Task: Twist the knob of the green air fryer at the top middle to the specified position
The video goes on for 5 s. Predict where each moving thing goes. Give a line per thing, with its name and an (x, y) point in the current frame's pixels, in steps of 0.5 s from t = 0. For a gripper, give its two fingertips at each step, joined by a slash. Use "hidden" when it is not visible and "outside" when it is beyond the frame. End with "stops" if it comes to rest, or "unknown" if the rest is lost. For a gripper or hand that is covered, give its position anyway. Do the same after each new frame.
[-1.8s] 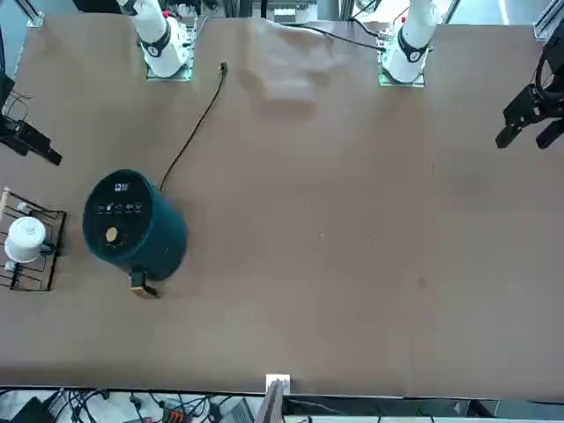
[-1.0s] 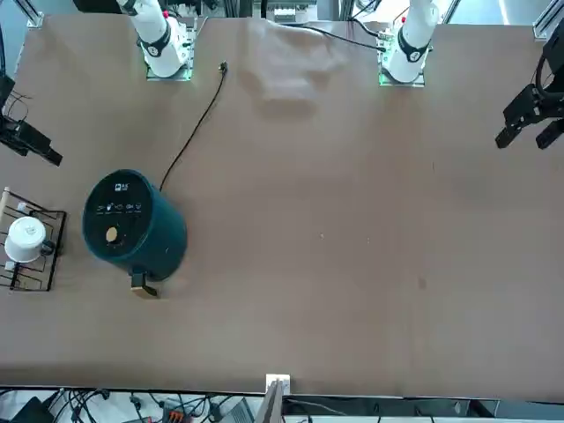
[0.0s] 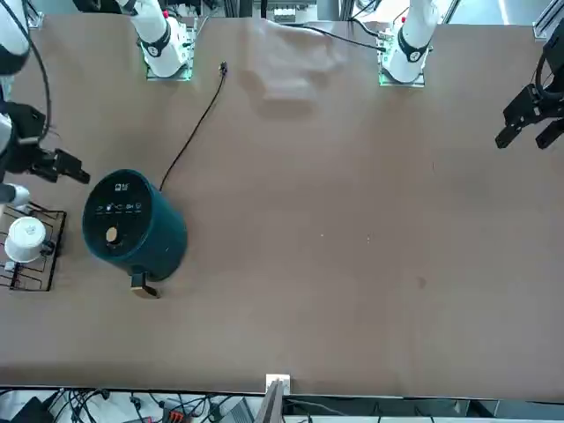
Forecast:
left gripper: (87, 181)/(54, 180) (106, 202)/(79, 219) (114, 209)/(88, 226) (122, 215)/(96, 232) (123, 223)/(99, 238) (119, 229)/(103, 241) (118, 230)/(105, 240) (116, 232)/(107, 240) (116, 231)/(107, 240) stops

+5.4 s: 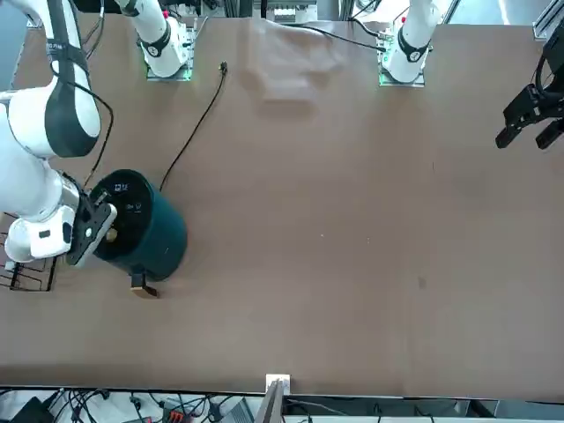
left gripper: (109, 229)/(112, 241) (106, 231)/(114, 241) (106, 233)/(115, 242) (105, 231)/(114, 244) (100, 225)/(113, 252) (98, 218)/(107, 255) (96, 208)/(93, 247) (87, 193)/(71, 215) (79, 177)/(50, 183) (78, 166)/(42, 165) (84, 159)/(48, 159)

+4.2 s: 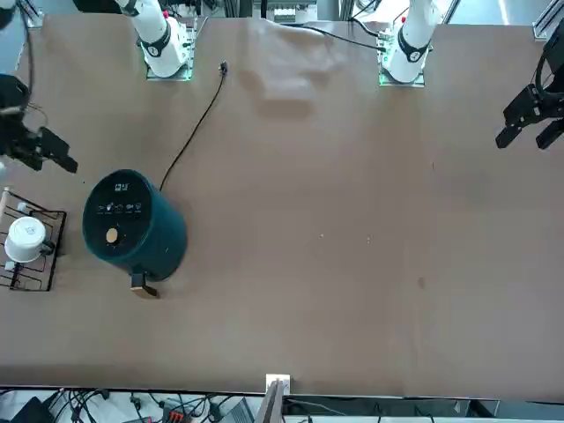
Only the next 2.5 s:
left gripper: (75, 169)/(39, 167) (81, 162)/(45, 162) (87, 156)/(51, 157) stops

